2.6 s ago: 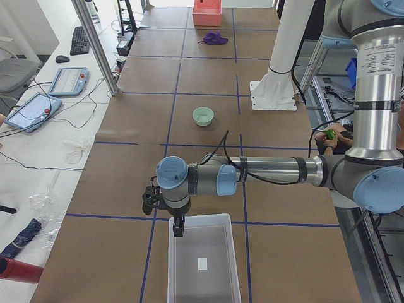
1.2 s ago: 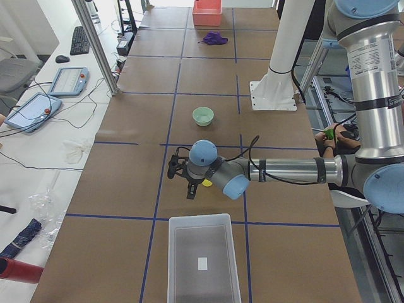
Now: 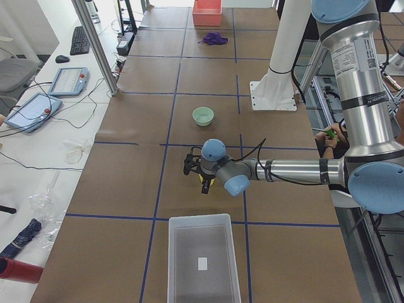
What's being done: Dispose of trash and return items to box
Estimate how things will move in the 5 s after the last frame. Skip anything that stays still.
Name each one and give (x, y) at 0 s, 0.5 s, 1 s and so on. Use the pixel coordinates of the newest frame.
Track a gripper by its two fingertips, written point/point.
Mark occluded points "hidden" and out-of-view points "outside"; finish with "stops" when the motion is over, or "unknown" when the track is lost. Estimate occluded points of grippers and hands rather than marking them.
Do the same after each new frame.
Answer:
yellow cup: (207, 179) (207, 179) (207, 179) (206, 170) (205, 158) (196, 148) (175, 149) (168, 172) (162, 194) (158, 216) (176, 227)
purple cloth: (214, 39) (214, 39) (214, 39) (214, 39) (214, 39) (214, 39) (214, 38) (214, 38) (214, 38) (213, 36) (208, 21)
robot's left gripper: (204, 190)/(208, 173) (206, 191)/(209, 176) (206, 189)/(208, 179) (207, 179)/(207, 178) (206, 163)/(206, 163) (194, 153)/(195, 153) (171, 155)/(171, 154) (149, 169)/(150, 168) (143, 192)/(144, 192) (151, 224)/(152, 223) (168, 245)/(168, 244)
robot's right gripper: (197, 2)/outside (197, 2)/outside (197, 2)/outside (197, 1)/outside (198, 9)/(199, 5) (205, 22)/(205, 18) (209, 32)/(210, 27) (215, 40)/(215, 34) (218, 41)/(218, 36) (217, 37)/(217, 36) (212, 25)/(212, 24)

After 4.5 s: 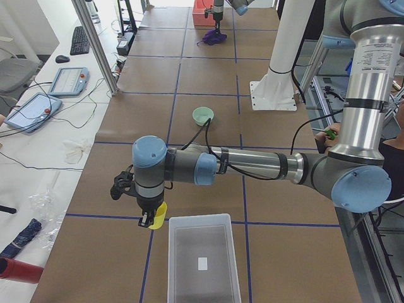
yellow cup: (157, 215) (175, 226) (191, 236) (194, 236) (197, 237) stops
purple cloth: (213, 37) (208, 22) (204, 9) hidden hidden hidden hidden hidden hidden hidden (208, 11)
robot's left gripper: (151, 222)/(151, 222) (166, 244)/(167, 243) (187, 242)/(187, 241) (194, 243)/(194, 242) (190, 247)/(195, 234) (168, 235)/(180, 216) (160, 200)/(168, 181) (179, 160)/(183, 142) (192, 148)/(194, 131) (202, 141)/(201, 125) (210, 131)/(208, 117)
robot's right gripper: (217, 37)/(217, 36) (213, 26)/(213, 25) (206, 4)/(206, 4) outside outside outside outside outside outside outside (200, 3)/outside

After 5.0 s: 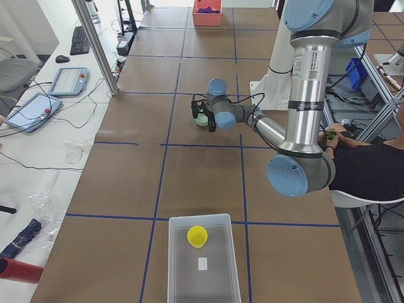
light green bowl: (203, 116) (203, 116) (203, 116) (202, 114) (199, 108) (190, 128) (178, 162) (180, 204) (187, 249) (190, 273) (191, 284)
robot's left gripper: (210, 131)/(208, 117) (208, 131)/(206, 118) (206, 129)/(205, 120) (206, 123)/(205, 122) (203, 114)/(203, 113) (188, 129)/(188, 129) (175, 169)/(176, 169) (168, 222)/(168, 221) (180, 267)/(180, 266) (187, 289)/(188, 287) (184, 299)/(191, 277)

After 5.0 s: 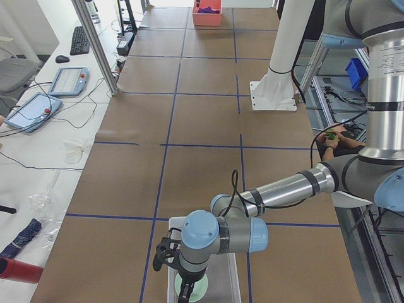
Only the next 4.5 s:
robot's left gripper: (184, 299)/(191, 276) (169, 276)/(176, 248) (167, 227)/(173, 204) (171, 216)/(176, 193) (174, 218)/(180, 196) stops

